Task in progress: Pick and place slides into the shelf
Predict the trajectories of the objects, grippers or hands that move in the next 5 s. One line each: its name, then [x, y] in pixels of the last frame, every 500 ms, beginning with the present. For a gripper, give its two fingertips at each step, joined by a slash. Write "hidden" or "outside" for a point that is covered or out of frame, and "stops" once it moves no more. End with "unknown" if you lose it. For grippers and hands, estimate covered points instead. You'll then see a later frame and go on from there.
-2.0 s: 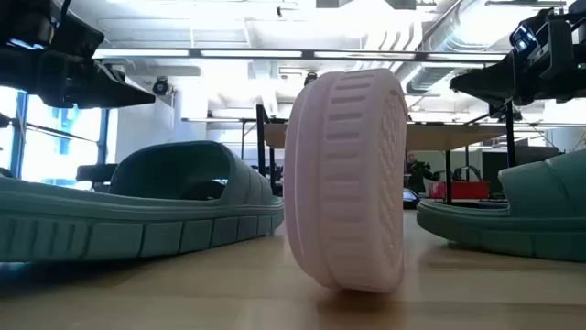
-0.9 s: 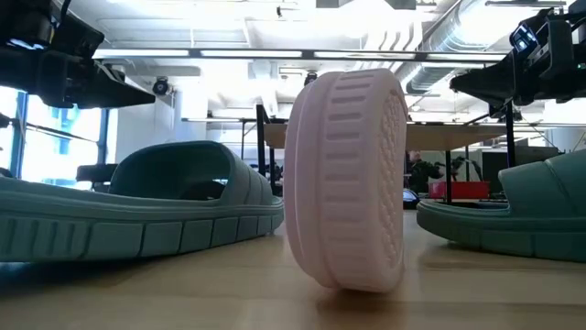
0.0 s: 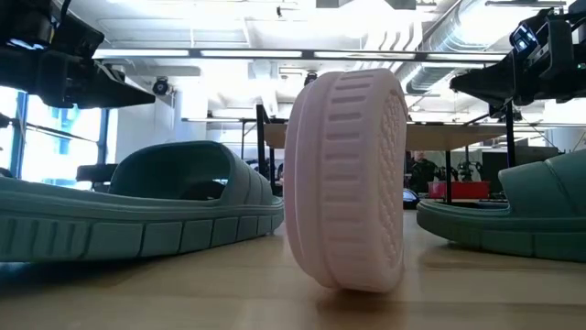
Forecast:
robot's left gripper: [157, 99]/[156, 99] [156, 96]/[156, 96] outside outside outside outside outside outside [226, 2]/[226, 2] stops
robot's right gripper: [450, 86]/[450, 86] [450, 86]/[450, 86] [450, 85]/[450, 85] [455, 41]/[455, 41] outside outside outside outside outside outside outside

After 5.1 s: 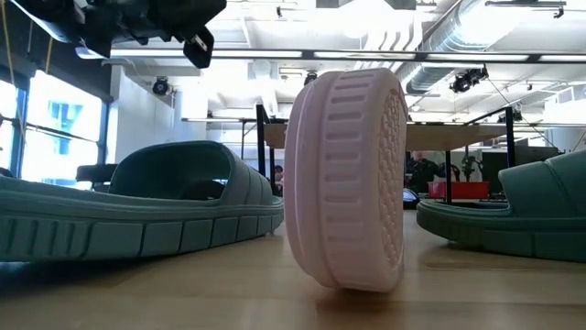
pink slide sandal: hidden hidden [559, 204] [549, 187] [524, 186] [495, 189] [466, 192] [455, 192] [449, 192] [451, 195] [462, 190]
robot's right gripper: outside outside outside outside [559, 106]/[559, 106] [463, 159]/[463, 159] [462, 176]/[462, 176] [451, 176]/[451, 176] [448, 180]/[449, 174] [454, 181]/[455, 170] [468, 170]/[470, 160]

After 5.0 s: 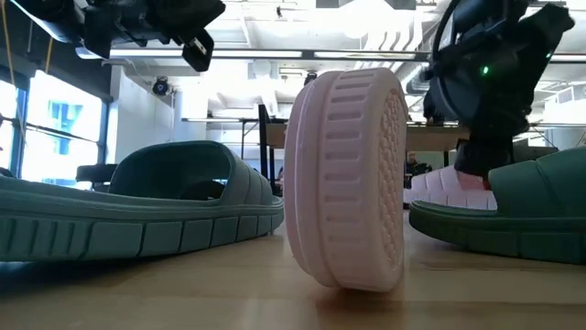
pink slide sandal: [345, 180] [345, 180] [345, 180] [345, 180] [345, 180] [345, 180] [345, 180] [345, 180] [345, 180] [345, 177] [344, 166]
pink slide sandal: [462, 190] [465, 198] [465, 198] [465, 198] [465, 198] [469, 197] [474, 196] [475, 191] [471, 180] [465, 172] [447, 180]
robot's left gripper: [225, 7]/[225, 7] [223, 5]/[223, 5] [219, 2]/[219, 1] [219, 4]/[219, 4] [216, 18]/[216, 18] [215, 23]/[215, 22] stops
robot's right gripper: [468, 170]/[470, 160] [491, 161]/[492, 156] outside outside/[570, 148] [580, 196]/[561, 179] outside/[571, 190] outside/[574, 198] [584, 227]/[574, 212] [575, 210]/[574, 209] [553, 174]/[553, 173] [487, 186]/[487, 186]

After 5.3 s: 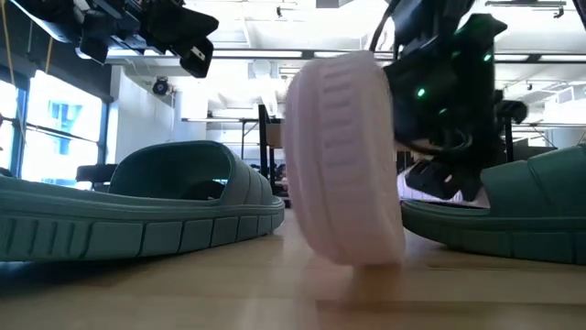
pink slide sandal: [343, 159] [375, 154] [358, 154] [361, 163] [364, 172] [365, 178] stops
pink slide sandal: [436, 184] [439, 194] [439, 193] [442, 195] [444, 196] [445, 197] [445, 197] [445, 197] [445, 197] [451, 199] [451, 199]
robot's right gripper: [470, 194]/[470, 194] [480, 211]/[480, 211] [482, 208]/[482, 208] [476, 210]/[476, 210] [476, 211]/[479, 207] [473, 211]/[479, 203] [474, 210]/[480, 201] [468, 210]/[475, 200] [469, 208]/[480, 192] [463, 188]/[474, 171] [463, 46]/[482, 51]

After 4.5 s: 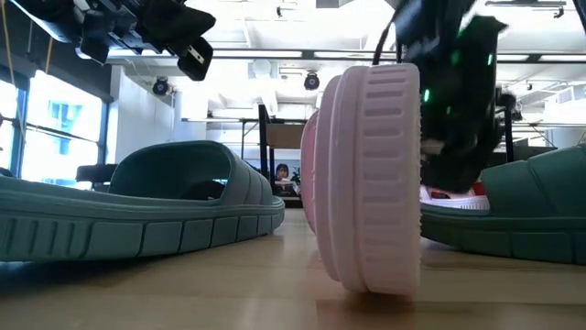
pink slide sandal: [365, 178] [365, 178] [365, 178] [365, 178] [365, 178] [365, 178] [371, 176] [378, 168] [349, 94] [377, 16] [287, 48]
robot's left gripper: [214, 21]/[214, 21] [212, 19]/[212, 19] [212, 23]/[212, 23] [204, 45]/[204, 45] [199, 54]/[199, 54] stops
robot's right gripper: [463, 188]/[474, 171] [463, 46]/[482, 51] outside outside outside outside/[440, 3] [352, 83]/[439, 103] [365, 190]/[437, 210] [349, 128]/[366, 135] outside [314, 22]/[324, 28]

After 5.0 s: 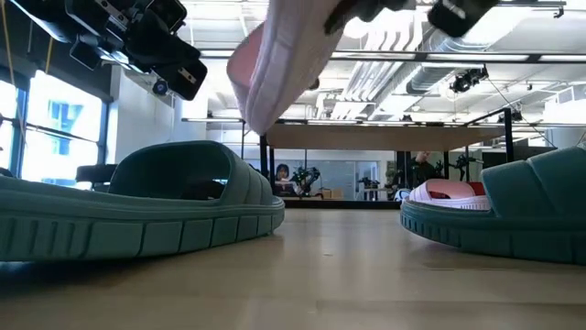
pink slide sandal: [287, 48] [374, 130] [378, 173] [370, 179] [378, 185] [383, 183] [387, 182] [391, 181] [390, 178] [383, 173] [383, 173]
wooden shelf with black frame: [386, 156] [386, 156] [386, 156] [386, 156] [387, 156] [393, 156] [398, 156] stops
robot's left gripper: [199, 54]/[198, 54] [197, 53]/[197, 53] [198, 53]/[198, 53] [198, 54]/[198, 54] [197, 53]/[197, 53] [199, 55]/[199, 55] [199, 55]/[199, 55] [169, 44]/[169, 44] [207, 45]/[207, 45] [305, 102]/[296, 120] [333, 122]/[325, 141]
robot's right gripper: [314, 22]/[324, 28] [355, 141]/[360, 147] [358, 176]/[361, 181] [346, 175]/[347, 179] [359, 180]/[361, 184] [362, 177]/[363, 182] [357, 166]/[361, 179] [364, 162]/[371, 184] [362, 155]/[368, 177] [350, 142]/[356, 164] [355, 139]/[362, 163]

